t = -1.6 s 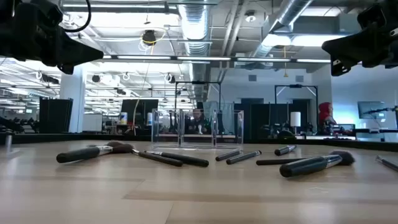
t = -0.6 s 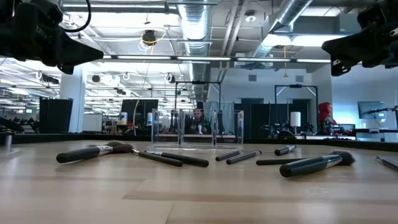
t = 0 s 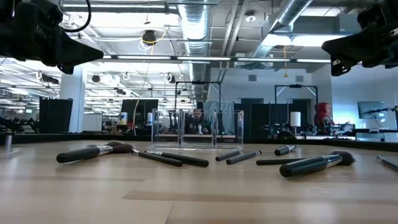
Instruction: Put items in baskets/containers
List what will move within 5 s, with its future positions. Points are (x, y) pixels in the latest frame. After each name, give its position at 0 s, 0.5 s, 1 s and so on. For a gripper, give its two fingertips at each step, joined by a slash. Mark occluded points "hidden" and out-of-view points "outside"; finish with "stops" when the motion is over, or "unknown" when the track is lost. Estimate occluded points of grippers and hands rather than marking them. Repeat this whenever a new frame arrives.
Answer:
robot's left gripper: (101, 54)/(101, 54) (101, 54)/(101, 54) (101, 55)/(101, 55) (101, 55)/(101, 55) (101, 55)/(101, 55) (101, 54)/(101, 54) (101, 49)/(101, 49) (109, 43)/(109, 40) (124, 69)/(120, 60) (93, 128)/(90, 117) (94, 112)/(90, 101)
robot's right gripper: (322, 47)/(322, 47) (322, 47)/(322, 47) (322, 47)/(322, 47) (322, 47)/(322, 47) (322, 47)/(322, 47) (322, 47)/(322, 47) (322, 47)/(322, 47) (322, 47)/(322, 47) (322, 47)/(322, 47) (323, 29)/(323, 29) outside

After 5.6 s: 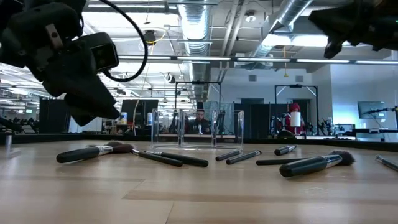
large fan makeup brush: (95, 152) (95, 152) (95, 152) (88, 152) (80, 152) (100, 150) (99, 150) (99, 150) (94, 149) (89, 149) (88, 148)
robot's left gripper: (117, 116)/(113, 105) (97, 127)/(97, 116) (105, 139)/(108, 132) (106, 150)/(107, 146) (76, 145)/(79, 140) (95, 150)/(96, 149) (114, 125)/(116, 122) (109, 139)/(110, 136) (111, 156)/(111, 156) (96, 164)/(95, 165) (92, 163)/(91, 164)
robot's right gripper: (308, 15)/(307, 17) (277, 13)/(273, 21) outside/(261, 6) (262, 2)/(259, 7) (262, 2)/(259, 7) (262, 2)/(259, 7) (262, 2)/(259, 8) (262, 3)/(259, 8) (262, 3)/(259, 8) stops

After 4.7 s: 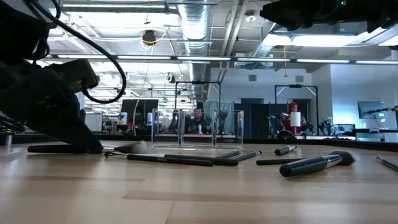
large fan makeup brush: (88, 149) (92, 143) (111, 117) (130, 83) (140, 64) (145, 55) (149, 52) (154, 53) (159, 54) (160, 57) (179, 70)
robot's left gripper: (92, 163)/(91, 164) (92, 160)/(92, 160) (119, 111)/(118, 111) (144, 70)/(145, 71) (150, 59)/(150, 60) (151, 52)/(152, 53) (162, 43)/(162, 44) (168, 41)/(169, 42) (166, 48)/(167, 50) stops
robot's right gripper: (262, 9)/(259, 13) (255, 3)/(253, 8) (188, 53)/(190, 58) (181, 57)/(185, 64) (177, 49)/(182, 61) (169, 32)/(174, 49) (168, 30)/(173, 47) (169, 36)/(174, 49) (166, 53)/(167, 56) (166, 56)/(167, 58) (184, 67)/(184, 68)

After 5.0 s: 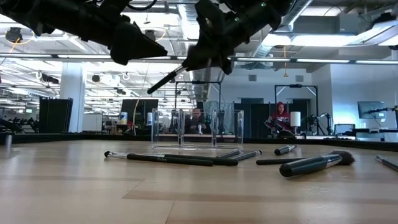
large fan makeup brush: (179, 70) (195, 77) (226, 73) (237, 86) (236, 85) (236, 81) (232, 98) (232, 113) stops
robot's left gripper: (163, 47)/(166, 52) (165, 45)/(168, 49) (167, 50)/(170, 52) (167, 50)/(170, 52) (168, 52)/(170, 53) (168, 51)/(170, 51) (169, 49)/(171, 49) (169, 51)/(170, 51) (171, 50)/(169, 49) (129, 124)/(113, 121) (120, 160)/(105, 163)
robot's right gripper: (184, 67)/(184, 68) (202, 64)/(203, 65) (235, 59)/(236, 60) (235, 81)/(235, 81) (234, 77)/(234, 78) (243, 65)/(243, 66) (242, 95)/(243, 96) (233, 115)/(234, 115) (225, 103)/(228, 104) (212, 76)/(216, 80) (202, 52)/(206, 59)

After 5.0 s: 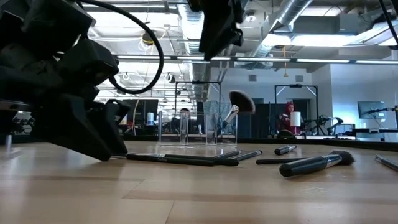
thin black eyeshadow brush: (159, 159) (152, 159) (144, 149) (26, 162) hidden hidden (55, 161) (75, 162) (86, 160) (88, 160) (94, 157)
robot's left gripper: (120, 160)/(105, 163) (107, 162)/(106, 162) (111, 134)/(111, 134) (110, 135)/(110, 135) (5, 146)/outside outside (31, 171)/(27, 172) (72, 176)/(56, 179) (65, 177)/(62, 178) (69, 170)/(68, 170) (81, 156)/(80, 156)
robot's right gripper: (202, 52)/(206, 59) (157, 68)/(161, 75) (129, 146)/(137, 148) (125, 114)/(132, 119) (128, 117)/(135, 122) (127, 116)/(135, 122) (105, 99)/(114, 107) (103, 98)/(112, 106) (95, 94)/(104, 104) (89, 153)/(99, 156) (86, 151)/(96, 155)

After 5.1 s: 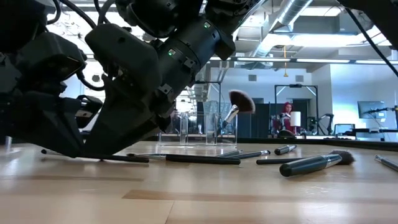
thin black eyeshadow brush: (95, 156) (100, 151) (114, 138) (146, 105) (178, 73) (192, 73) (194, 96) (197, 118) (195, 126) stops
robot's left gripper: (83, 154)/(82, 155) (89, 148)/(88, 148) (106, 134)/(102, 134) outside outside outside outside outside outside (133, 80)/(124, 78) (163, 149)/(155, 150)
robot's right gripper: (88, 152)/(98, 156) (92, 152)/(97, 154) (102, 150)/(102, 150) (152, 34)/(152, 34) (178, 22)/(178, 22) (183, 77)/(183, 77) (192, 91)/(192, 91) (192, 97)/(195, 97) (178, 60)/(181, 61) (198, 31)/(199, 35) (198, 66)/(200, 70)

